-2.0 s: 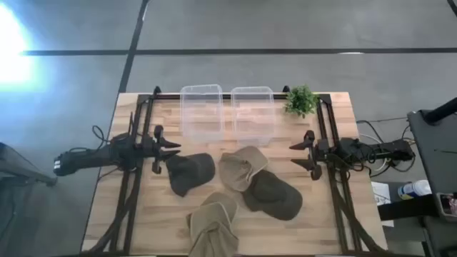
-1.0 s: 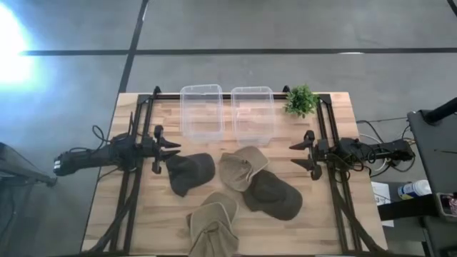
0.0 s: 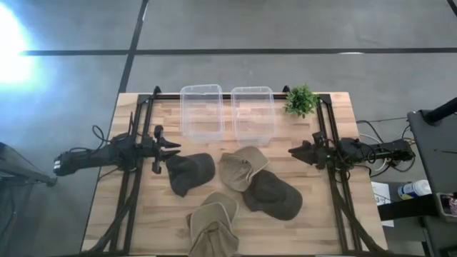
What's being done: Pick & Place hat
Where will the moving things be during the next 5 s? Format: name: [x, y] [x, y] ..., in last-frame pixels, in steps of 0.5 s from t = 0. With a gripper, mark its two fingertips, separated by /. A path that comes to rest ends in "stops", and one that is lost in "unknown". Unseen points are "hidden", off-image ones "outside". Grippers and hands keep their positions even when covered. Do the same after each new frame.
tan cap: [242, 168] [242, 168] [242, 168] [242, 171] [242, 174] [246, 173] [253, 126] [256, 108] [253, 109] [248, 114] [248, 114]
robot's right gripper: [291, 154]/[288, 151] [286, 149]/[284, 153] [273, 162]/[277, 168] [262, 161]/[268, 167] [257, 164]/[258, 165] [256, 159]/[256, 159] [269, 116]/[269, 116] [275, 99]/[275, 99] [262, 107]/[265, 107] [261, 105]/[268, 103] [253, 135]/[257, 131]

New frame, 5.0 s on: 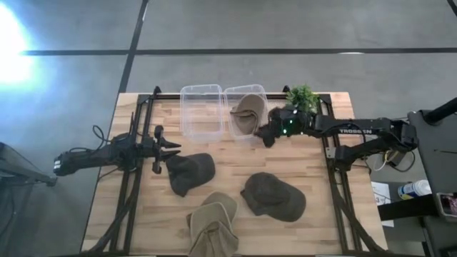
black cap: [189, 173] [189, 173] [189, 173] [189, 173] [189, 171] [196, 157] [203, 144] [206, 125] [206, 102] [202, 108] [202, 110]
robot's left gripper: [181, 147]/[180, 151] [158, 132]/[154, 135] [167, 136]/[164, 137] [183, 167]/[184, 167] [182, 169]/[184, 169] [193, 167]/[195, 167] [195, 168]/[196, 168] [188, 132]/[188, 135] [187, 129]/[186, 132] [186, 125]/[185, 128] [192, 144]/[192, 147]
robot's right gripper: [253, 135]/[257, 131] [245, 164]/[249, 162] [224, 165]/[229, 163] [213, 167]/[220, 165] [200, 171]/[205, 169] [198, 173]/[200, 172] [205, 169]/[205, 169] [221, 108]/[222, 108] [209, 108]/[210, 108] [199, 113]/[205, 108] [205, 124]/[209, 114]

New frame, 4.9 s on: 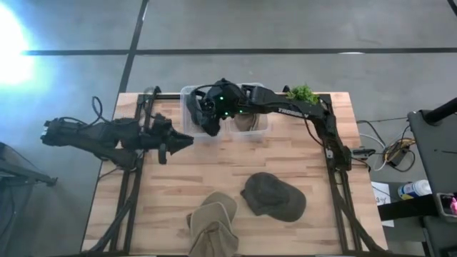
tan cap: [213, 232] [213, 232] [213, 232] [213, 232] [212, 233] [213, 234] [216, 234] [219, 234] [215, 204] [223, 143] [243, 101]
tan cap: [213, 217] [213, 217] [213, 217] [213, 217] [212, 218] [213, 219] [214, 220] [215, 220] [211, 203] [206, 181] [206, 176]
robot's left gripper: [192, 138]/[192, 141] [181, 172]/[181, 175] [191, 194]/[191, 198] [191, 222]/[191, 225] [202, 233]/[203, 236] [215, 222]/[216, 225] [216, 219]/[217, 222] [214, 224]/[215, 227] [205, 213]/[205, 216] [198, 200]/[197, 203] [203, 192]/[203, 195]
robot's right gripper: [202, 119]/[207, 110] [218, 153]/[221, 143] [238, 192]/[241, 183] [230, 209]/[233, 202] [227, 221]/[231, 215] [223, 221]/[228, 215] [222, 223]/[227, 217] [223, 219]/[223, 219] [217, 205]/[217, 205] [239, 129]/[239, 129] [259, 93]/[259, 93]

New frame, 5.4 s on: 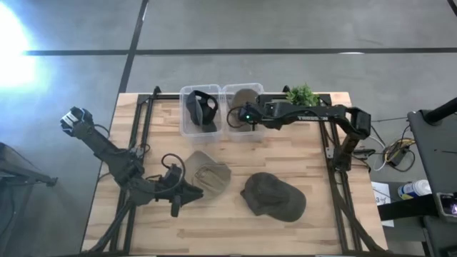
tan cap: [206, 176] [206, 176] [206, 176] [206, 176] [201, 178] [195, 179] [189, 181] [197, 185] [205, 188] [209, 183] [213, 177]
robot's left gripper: [203, 191]/[203, 195] [203, 189]/[204, 192] [202, 188]/[202, 191] [206, 189]/[208, 193] [187, 201]/[189, 204] [173, 171]/[177, 173] [194, 178]/[197, 179] [212, 182]/[214, 184] [208, 187]/[210, 189] [215, 192]/[217, 194] [217, 194]/[219, 196]
robot's right gripper: [256, 111]/[256, 111] [254, 114]/[256, 114] [246, 134]/[251, 127] [247, 179]/[250, 174] [240, 184]/[243, 179] [231, 177]/[235, 173] [228, 177]/[232, 173] [235, 183]/[240, 182] [225, 188]/[233, 187] [215, 189]/[222, 187] [225, 181]/[225, 181]

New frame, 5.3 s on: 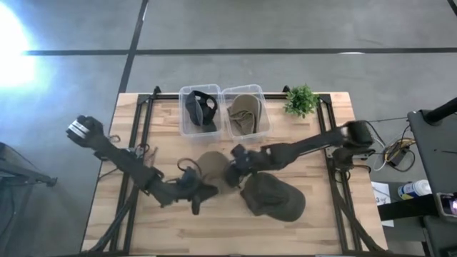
tan cap: [215, 173] [233, 122] [241, 105] [241, 105] [242, 106] stops
charcoal cap: [273, 196] [273, 196] [273, 196] [273, 196] [273, 196] [273, 196] [275, 203] [277, 205] [270, 210] [263, 213] [257, 216]
robot's left gripper: [218, 189]/[219, 192] [205, 157]/[206, 161] [212, 163]/[213, 166] [215, 163]/[216, 167] [216, 163]/[218, 166] [235, 178]/[237, 182] [246, 197]/[247, 200] [263, 200]/[264, 205] [250, 203]/[252, 207] [249, 211]/[250, 215] [249, 212]/[250, 216]
robot's right gripper: [225, 172]/[225, 172] [257, 107]/[257, 107] [254, 116]/[254, 116] [250, 120]/[255, 118] [250, 127]/[256, 120] [265, 169]/[270, 163] [283, 202]/[289, 197] [294, 213]/[301, 210] [298, 220]/[305, 217] [275, 228]/[279, 226] [262, 219]/[265, 217]

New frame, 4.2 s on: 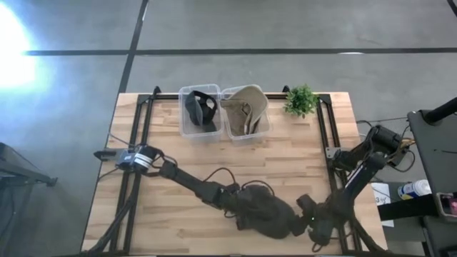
charcoal cap: [267, 212] [261, 214] [254, 217] [249, 206] [239, 157] [220, 112] [204, 104] [200, 107] stops
robot's left gripper: [249, 208]/[250, 212] [248, 212]/[249, 216] [249, 212]/[250, 216] [246, 199]/[248, 203] [226, 161]/[228, 166] [184, 137]/[186, 142] [180, 136]/[182, 140] [176, 132]/[177, 137] [178, 143]/[178, 148] [195, 174]/[194, 179] [184, 151]/[183, 155]
robot's right gripper: [293, 224]/[300, 221] [270, 225]/[274, 223] [258, 217]/[261, 214] [258, 217]/[259, 216] [249, 176]/[249, 176] [221, 119]/[221, 119] [203, 115]/[203, 115] [204, 119]/[208, 116] [210, 120]/[212, 112] [242, 157]/[243, 150] [269, 141]/[271, 135]

